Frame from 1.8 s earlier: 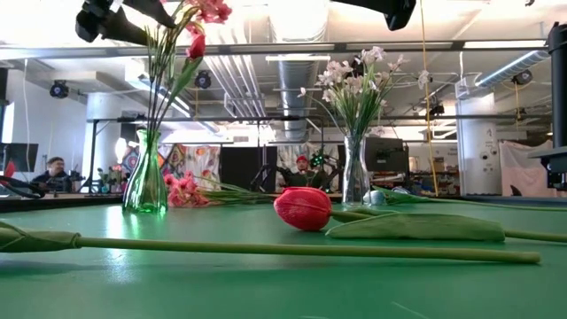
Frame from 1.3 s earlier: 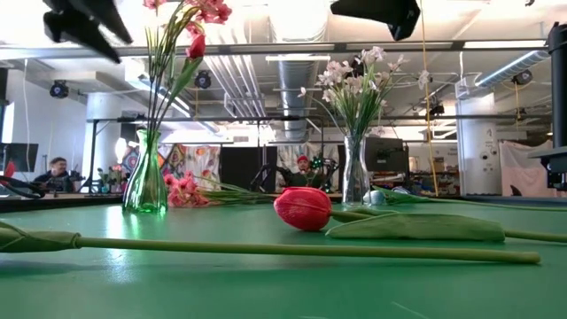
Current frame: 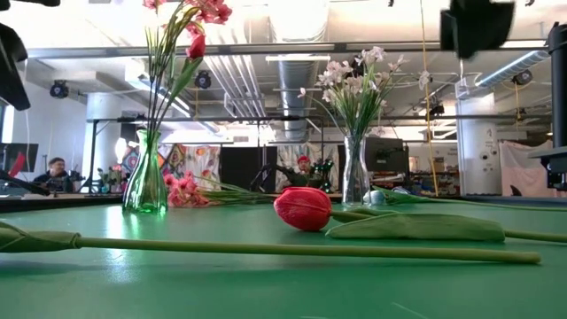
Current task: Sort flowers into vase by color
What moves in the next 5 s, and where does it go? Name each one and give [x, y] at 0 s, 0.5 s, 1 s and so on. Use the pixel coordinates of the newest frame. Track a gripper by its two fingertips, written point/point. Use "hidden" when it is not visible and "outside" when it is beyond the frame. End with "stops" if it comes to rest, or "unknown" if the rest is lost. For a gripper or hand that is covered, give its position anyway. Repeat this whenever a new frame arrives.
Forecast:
red tulip with green leaves: [408, 223] [408, 223] [408, 223] [400, 223] [384, 177] [370, 61] hidden hidden hidden hidden hidden
robot's left gripper: [18, 106]/outside [28, 97]/outside [50, 93]/[11, 59] [65, 89]/[35, 58] [66, 88]/[35, 56] [65, 97]/[34, 70] [67, 91]/[35, 62] stops
robot's right gripper: [479, 8]/[472, 55] outside/[554, 184] [513, 231]/[470, 223] [480, 260]/[478, 259] [422, 143]/[422, 143] outside outside outside outside outside outside

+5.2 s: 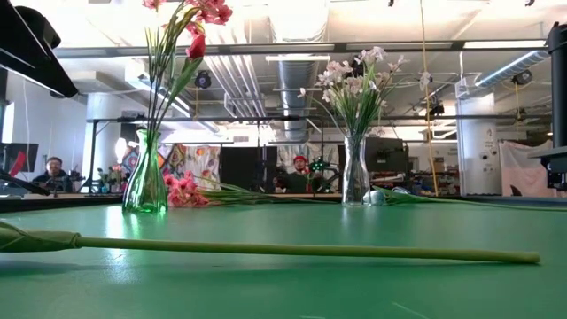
red tulip with green leaves: hidden hidden hidden hidden [286, 36] [271, 45] [271, 46] [271, 48] hidden hidden hidden
robot's left gripper: [67, 92]/[35, 64] [67, 92]/[35, 64] [74, 87]/[43, 59] [98, 48]/[61, 7] outside outside outside outside outside outside outside

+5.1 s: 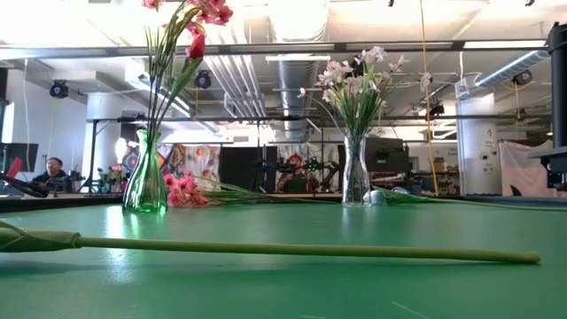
red tulip with green leaves: hidden hidden hidden hidden hidden hidden [60, 31] [118, 16] [157, 6] [159, 10] [160, 16]

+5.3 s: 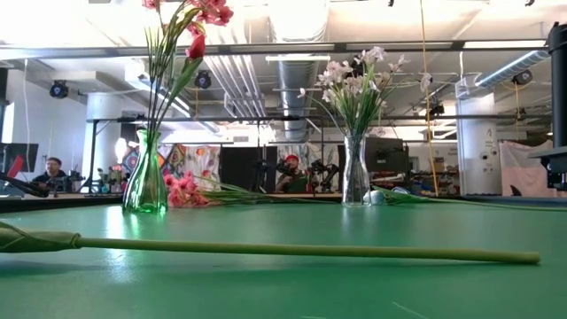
red tulip with green leaves: [161, 19] [147, 32] [133, 45] [124, 57] [138, 66] [145, 75] [146, 79] [146, 82] [146, 85] [145, 88] [144, 92]
robot's left gripper: outside outside outside outside outside outside [149, 2]/[149, 2] [153, 10]/[153, 10] [153, 15]/[153, 15] [150, 18]/[154, 14] [147, 24]/[161, 10]

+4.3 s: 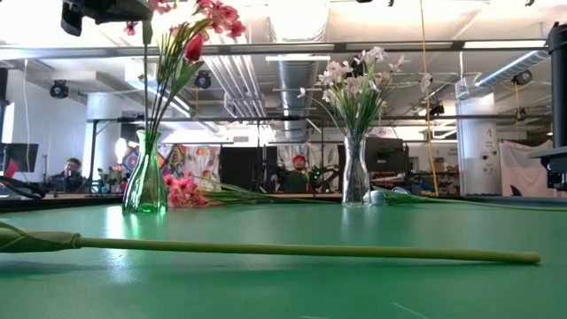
long green flower stem with leaves: [217, 247] [217, 247] [217, 247] [217, 247] [217, 247] [217, 247] [217, 247] [217, 247] [217, 247] [215, 247] [199, 240]
robot's left gripper: [152, 17]/[152, 16] [149, 22]/[160, 13] [147, 18]/[163, 0] outside outside outside outside outside outside outside outside
robot's right gripper: outside outside outside outside outside outside outside/[262, 26] [184, 21]/[189, 71] [67, 92]/[100, 142] [73, 222]/[113, 217] [107, 255]/[109, 254]

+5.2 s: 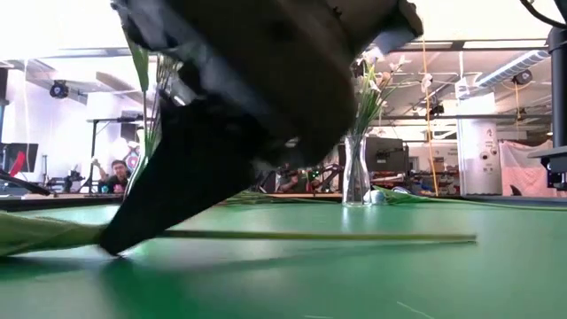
long green flower stem with leaves: [186, 234] [326, 138] [466, 43] [395, 4] [365, 2] [346, 9] [315, 18] [300, 25] [299, 27] [305, 31] [322, 35]
robot's right gripper: [130, 218]/[130, 217] [274, 14]/[274, 15] outside outside outside outside outside outside outside outside outside

